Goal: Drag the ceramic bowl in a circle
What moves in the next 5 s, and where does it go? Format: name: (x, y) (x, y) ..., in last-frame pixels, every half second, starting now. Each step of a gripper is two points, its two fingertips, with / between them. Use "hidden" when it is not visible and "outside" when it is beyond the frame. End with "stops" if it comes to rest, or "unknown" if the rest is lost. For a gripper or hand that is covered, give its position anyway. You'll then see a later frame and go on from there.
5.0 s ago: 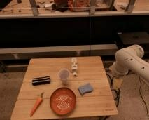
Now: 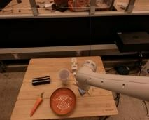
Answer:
robot's right gripper: (88, 94)/(73, 85) (87, 95)/(71, 88) (86, 95)/(70, 90) (85, 96)/(69, 92) (85, 97)/(69, 93) (84, 97)/(68, 93) (84, 97)/(68, 93) stops

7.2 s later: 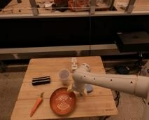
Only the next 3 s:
red ceramic bowl: (63, 101) (63, 101) (63, 101) (59, 102) (60, 101) (61, 100) (61, 100)
robot's right gripper: (83, 96)/(67, 92) (80, 97)/(65, 95) (75, 100)/(64, 99) (75, 99)/(64, 98) (75, 99)/(64, 98) (73, 99)/(67, 99) (73, 98)/(68, 98)

